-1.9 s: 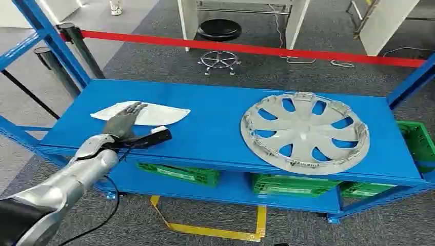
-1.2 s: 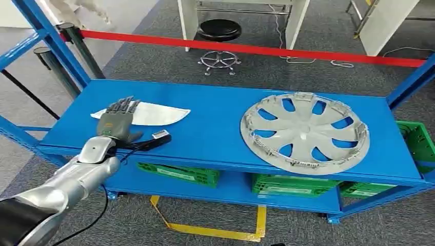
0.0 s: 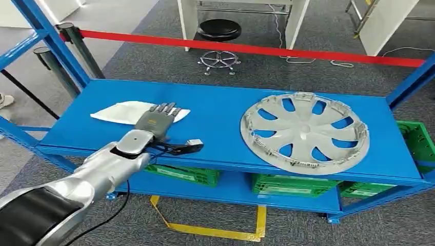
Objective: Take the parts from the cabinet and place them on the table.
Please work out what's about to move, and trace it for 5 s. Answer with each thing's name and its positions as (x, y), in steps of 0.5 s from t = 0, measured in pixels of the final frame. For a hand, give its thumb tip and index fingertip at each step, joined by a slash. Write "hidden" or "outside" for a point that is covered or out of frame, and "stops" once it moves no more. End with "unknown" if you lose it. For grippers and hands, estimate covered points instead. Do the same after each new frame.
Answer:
white side mirror cover: (140, 113) (140, 113) (140, 113) (140, 113) (141, 109) (140, 106) (88, 109) (51, 114) (69, 129) (73, 142) (70, 146)
left robot hand: (169, 138)/(181, 109) (150, 133)/(160, 105) (130, 131)/(138, 105) (118, 128)/(123, 109) (121, 126)/(124, 118) (129, 131)/(126, 123) (107, 138)/(99, 135) (94, 149)/(81, 148) (115, 169)/(101, 168) (121, 181)/(106, 180) (117, 186)/(103, 185)

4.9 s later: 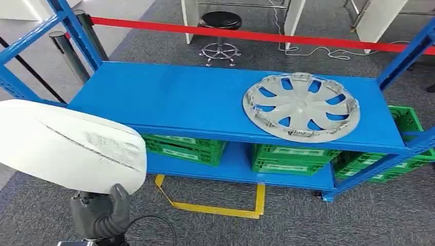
white side mirror cover: (69, 145) (71, 147) (57, 156) (43, 165) (39, 168) (61, 157) (101, 142) (122, 141) (124, 137) (122, 135) (109, 140)
left robot hand: (117, 186)/(103, 184) (118, 188)/(103, 187) (104, 195)/(89, 195) (90, 202)/(74, 203) (87, 204)/(71, 205) (110, 197)/(94, 196) (146, 187)/(130, 184) (158, 188)/(143, 183) (160, 183)/(145, 179) (159, 180)/(144, 176) (146, 182)/(131, 179)

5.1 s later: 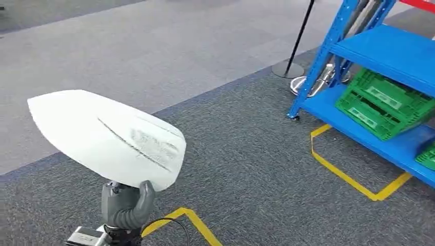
white side mirror cover: (109, 139) (118, 139) (118, 138) (122, 142) (130, 147) (152, 154) (109, 138) (61, 133) (52, 142) (44, 148) (38, 154)
left robot hand: (146, 182)/(131, 179) (152, 183)/(137, 179) (152, 181)/(137, 177) (154, 186)/(138, 181) (157, 192)/(140, 185) (163, 198)/(144, 189) (149, 183)/(130, 179) (117, 175)/(98, 174) (105, 182)/(87, 183) (97, 188)/(80, 190) (91, 191)/(73, 194)

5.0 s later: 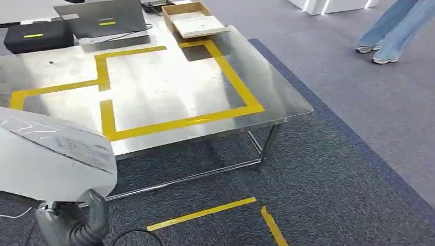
white side mirror cover: (38, 154) (52, 152) (96, 141) (108, 141) (88, 133) (86, 132) (82, 133) (86, 134) (144, 119) (174, 107) (158, 104)
left robot hand: (91, 191)/(73, 194) (102, 192)/(84, 193) (138, 186)/(120, 183) (146, 186)/(128, 182) (139, 176)/(122, 174) (137, 174)/(121, 172) (133, 174)/(117, 172) (135, 176)/(118, 174) (152, 155)/(147, 149) (155, 130)/(160, 122) (138, 122)/(143, 115)

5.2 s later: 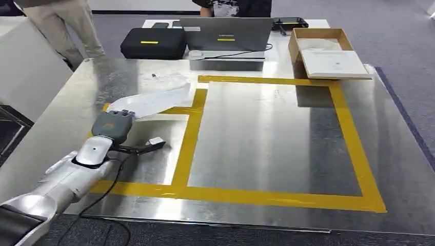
white side mirror cover: (150, 103) (144, 111) (146, 113) (143, 113) (146, 105) (153, 93) (160, 82) (167, 70) (169, 60) (174, 50) (178, 41)
left robot hand: (129, 122)/(134, 113) (130, 127)/(132, 100) (151, 129)/(134, 97) (114, 154)/(100, 134) (86, 178)/(80, 166) (91, 191)/(86, 179) (109, 196)/(102, 185) outside outside outside outside

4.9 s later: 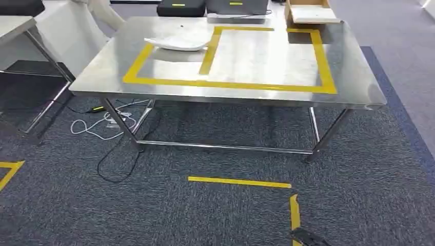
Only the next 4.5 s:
white side mirror cover: (178, 42) (180, 34) (149, 33) (103, 37) (48, 43) (8, 51) hidden hidden hidden hidden

